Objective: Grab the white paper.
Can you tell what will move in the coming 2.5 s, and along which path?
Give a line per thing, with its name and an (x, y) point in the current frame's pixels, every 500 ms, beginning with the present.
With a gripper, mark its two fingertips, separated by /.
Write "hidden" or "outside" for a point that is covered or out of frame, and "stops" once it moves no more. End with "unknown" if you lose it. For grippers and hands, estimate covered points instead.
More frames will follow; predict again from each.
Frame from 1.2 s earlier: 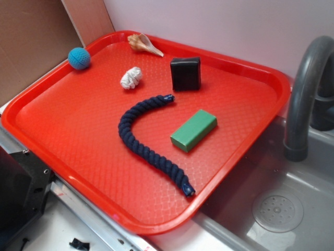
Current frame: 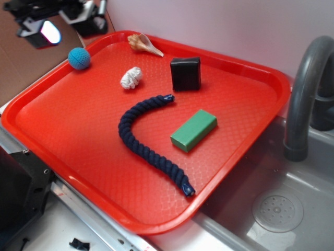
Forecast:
crumpled white paper: (131, 78) (131, 78) (134, 77) (138, 76) hidden hidden
robot's right gripper: (57, 42)/(95, 34) (103, 66)/(139, 59) (121, 83)/(155, 80) (130, 83)/(157, 82) (128, 79)/(144, 80) (91, 35)/(104, 37)

